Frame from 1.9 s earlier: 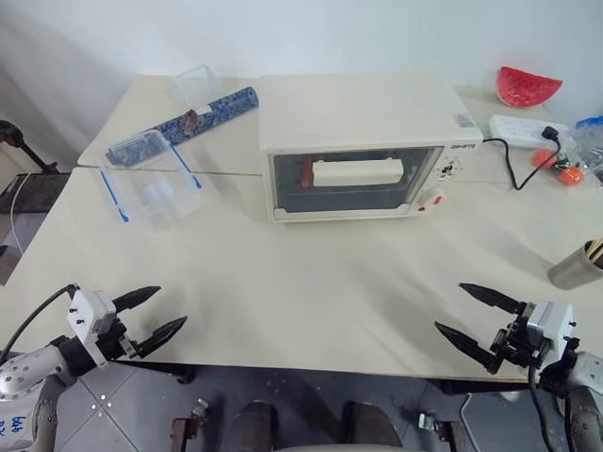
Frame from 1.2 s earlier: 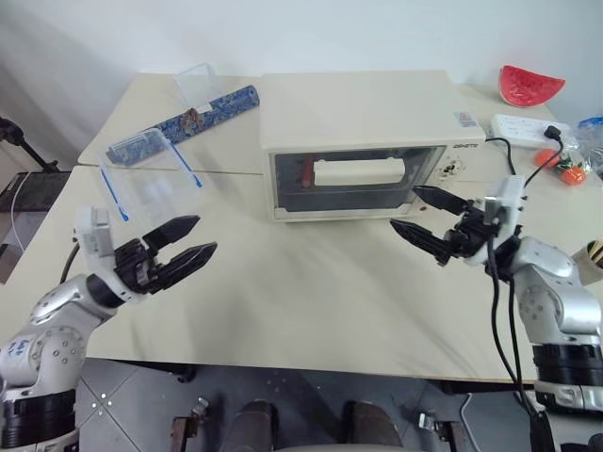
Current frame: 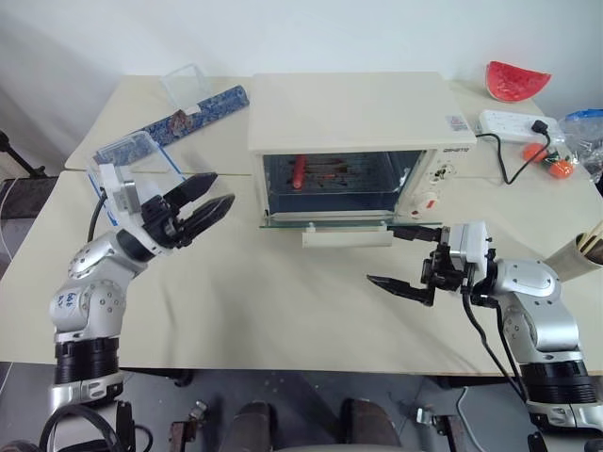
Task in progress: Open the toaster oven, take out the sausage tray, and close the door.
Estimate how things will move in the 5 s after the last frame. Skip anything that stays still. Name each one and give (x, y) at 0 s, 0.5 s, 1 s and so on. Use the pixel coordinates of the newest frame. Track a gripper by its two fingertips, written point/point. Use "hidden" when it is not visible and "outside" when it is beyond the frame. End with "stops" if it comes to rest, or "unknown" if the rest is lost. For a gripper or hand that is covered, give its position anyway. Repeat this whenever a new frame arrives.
glass toaster oven door with white handle: (342, 221) (345, 225) (344, 235) (343, 245) (338, 253) (334, 253) (334, 254) (330, 255) (327, 255) (336, 253) (338, 252)
ribbed metal baking tray: (330, 169) (333, 169) (333, 169) (333, 167) (329, 167) (325, 167) (324, 166) (321, 171) (319, 182) (335, 218) (341, 238)
red sausage: (300, 169) (301, 169) (302, 168) (303, 167) (299, 166) (294, 167) (292, 165) (289, 170) (286, 181) (301, 218) (305, 241)
left gripper: (218, 174)/(235, 195) (293, 194)/(297, 198) (272, 205)/(282, 220) (252, 216)/(268, 243) (229, 223)/(252, 258) (215, 230)/(238, 264) (216, 231)/(239, 266) (232, 218)/(254, 253) (242, 203)/(265, 238) (225, 220)/(246, 247) (258, 239)/(266, 247)
right gripper: (384, 230)/(367, 276) (387, 234)/(367, 282) (374, 221)/(352, 256) (361, 208)/(337, 230) (351, 197)/(325, 219) (339, 169)/(323, 206) (330, 175)/(326, 194) (325, 185)/(324, 196) (322, 201)/(324, 209) (339, 239)/(343, 248) (345, 261)/(350, 270)

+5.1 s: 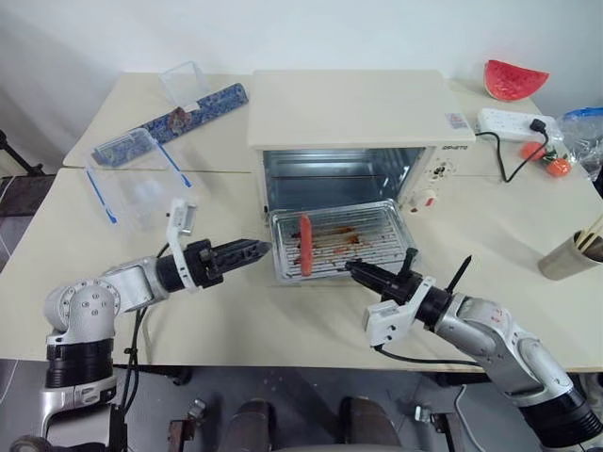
glass toaster oven door with white handle: (338, 252) (338, 252) (338, 252) (338, 252) (338, 252) (338, 252) (335, 251) (342, 217) (346, 183) (348, 183) (356, 184)
ribbed metal baking tray: (341, 241) (334, 230) (331, 234) (314, 245) (230, 274) (131, 272) (139, 244) (144, 252) (213, 287) (321, 293) (349, 283)
red sausage: (305, 245) (296, 235) (291, 243) (272, 254) (187, 292) (98, 307) (112, 278) (113, 282) (171, 305) (274, 296) (306, 281)
left gripper: (267, 242)/(272, 246) (284, 237)/(280, 241) (283, 240)/(279, 246) (263, 252)/(260, 259) (179, 289)/(177, 297) (91, 305)/(94, 314) (106, 277)/(109, 285) (106, 282)/(108, 290) (165, 299)/(168, 307) (272, 285)/(270, 290) (299, 269)/(296, 275)
right gripper: (346, 265)/(351, 273) (339, 253)/(345, 263) (336, 260)/(343, 270) (342, 250)/(340, 280) (389, 251)/(381, 284) (427, 256)/(423, 265) (399, 266)/(399, 269) (411, 222)/(411, 226) (427, 227)/(424, 234) (458, 284)/(443, 330) (462, 305)/(446, 355)

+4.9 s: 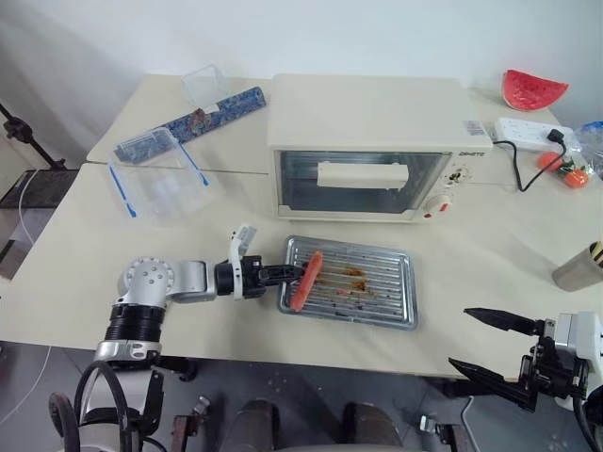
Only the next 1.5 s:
left gripper: (305, 270)/(301, 275) (272, 265)/(274, 277) (239, 260)/(246, 279) (207, 256)/(220, 289)
right gripper: (464, 310)/(449, 360) (457, 288)/(438, 335) (449, 267)/(428, 310) (438, 249)/(416, 291)

